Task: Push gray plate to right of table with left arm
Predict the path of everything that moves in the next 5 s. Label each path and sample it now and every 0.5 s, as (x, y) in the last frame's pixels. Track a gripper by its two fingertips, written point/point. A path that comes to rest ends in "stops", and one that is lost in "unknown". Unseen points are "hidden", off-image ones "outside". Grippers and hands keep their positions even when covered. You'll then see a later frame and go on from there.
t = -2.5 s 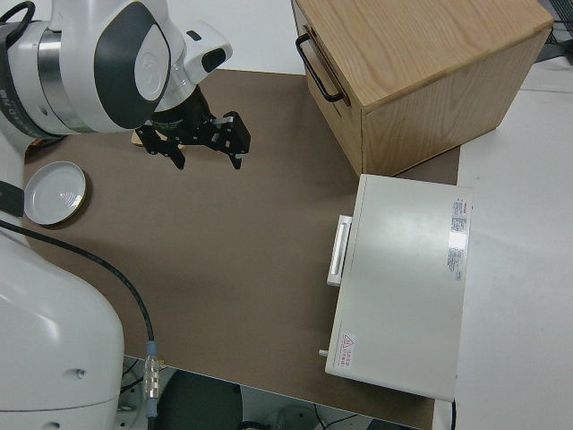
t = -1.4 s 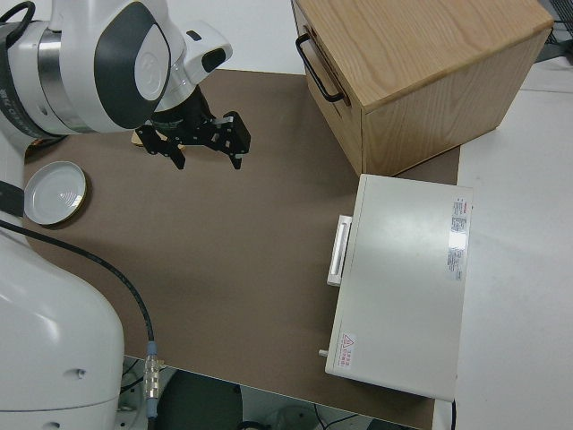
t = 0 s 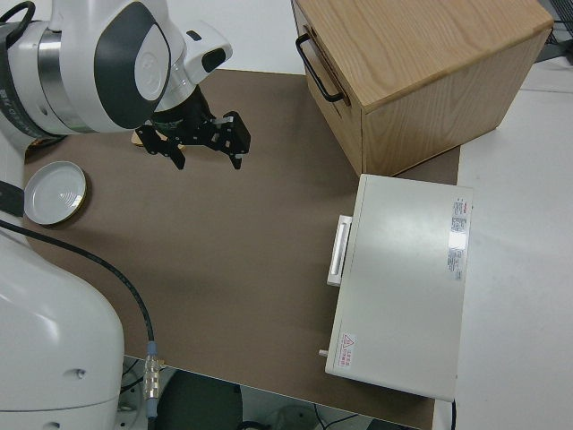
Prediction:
left gripper: outside outside outside (12, 182)/(6, 185) (18, 184)/(12, 187) (25, 186)/(17, 189) (31, 188)/(22, 191) (35, 191)/(25, 193) (40, 193)/(29, 194) (37, 193)/(29, 194) (34, 193)/(30, 194)

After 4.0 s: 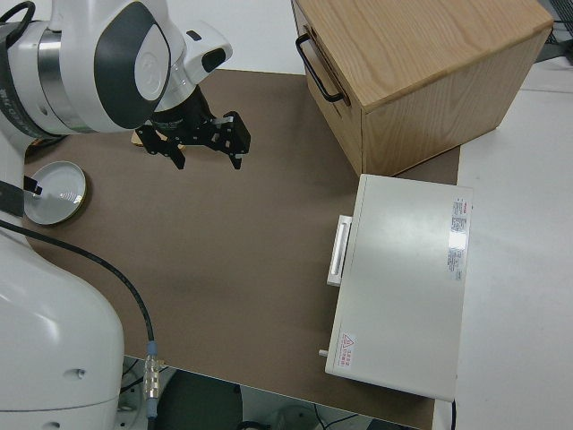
gray plate: (55, 193) (54, 193) (54, 193) (58, 193) (71, 196) (84, 199) (99, 203) (117, 209) (141, 216) (165, 223) (183, 229)
left gripper: (40, 193)/(29, 194) (37, 193)/(29, 194) (34, 193)/(30, 194) (36, 194)/(34, 195) (48, 196)/(46, 198) (61, 200)/(59, 201) (75, 204)/(74, 206) (92, 210)/(90, 212) (114, 217)/(112, 219) (137, 224)/(135, 225) (155, 230)/(153, 231)

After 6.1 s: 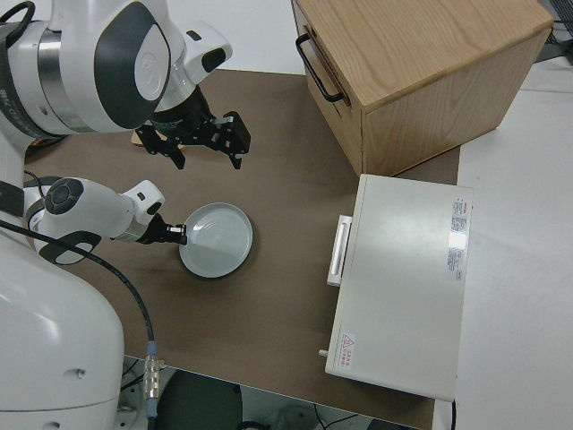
left gripper: (185, 242)/(184, 243) (194, 240)/(183, 242) (201, 237)/(181, 240) (192, 229)/(171, 229) (171, 218)/(150, 216) (137, 205)/(117, 199) (90, 188)/(73, 181) (48, 174)/(32, 169) outside outside outside

